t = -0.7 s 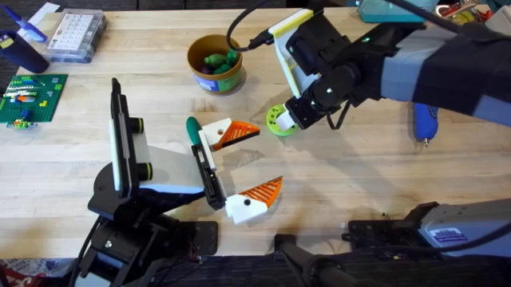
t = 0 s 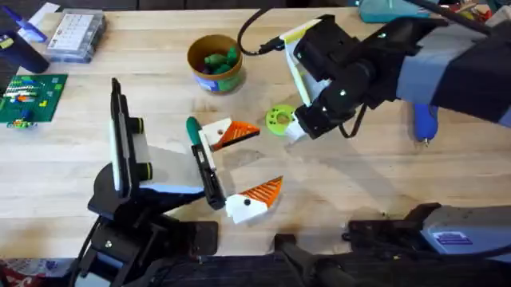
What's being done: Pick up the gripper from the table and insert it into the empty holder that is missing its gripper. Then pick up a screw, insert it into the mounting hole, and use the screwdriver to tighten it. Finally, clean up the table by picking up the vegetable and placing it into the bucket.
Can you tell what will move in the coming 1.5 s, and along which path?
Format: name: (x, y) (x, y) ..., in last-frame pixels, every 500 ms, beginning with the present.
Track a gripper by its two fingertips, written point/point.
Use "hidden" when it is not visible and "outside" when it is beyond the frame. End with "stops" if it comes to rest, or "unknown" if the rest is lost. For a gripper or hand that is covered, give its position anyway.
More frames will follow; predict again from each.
right gripper: (293, 140)/(288, 132) (283, 134)/(279, 127) stops

